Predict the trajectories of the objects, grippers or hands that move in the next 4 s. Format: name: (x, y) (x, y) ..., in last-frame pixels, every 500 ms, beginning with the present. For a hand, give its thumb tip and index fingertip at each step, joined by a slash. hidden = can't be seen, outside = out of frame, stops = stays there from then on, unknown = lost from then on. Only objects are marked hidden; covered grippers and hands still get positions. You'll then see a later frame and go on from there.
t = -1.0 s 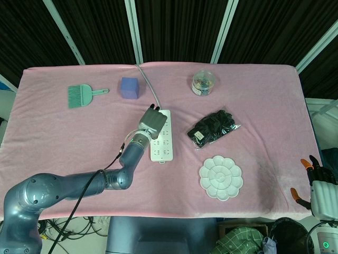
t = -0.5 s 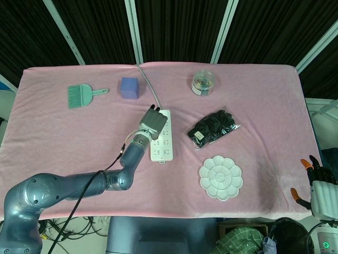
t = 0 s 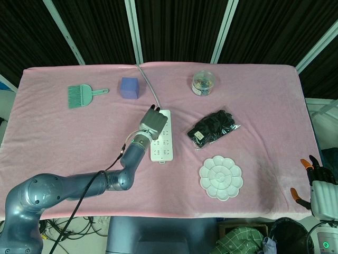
left robot hand: (156, 132)/(162, 120) (156, 133)/(162, 121) (156, 133)/(161, 122) (156, 134)/(162, 123) (156, 134)/(161, 124) (156, 134)/(161, 124) (156, 134)/(162, 123) (155, 138)/(170, 111) (127, 134)/(144, 101)

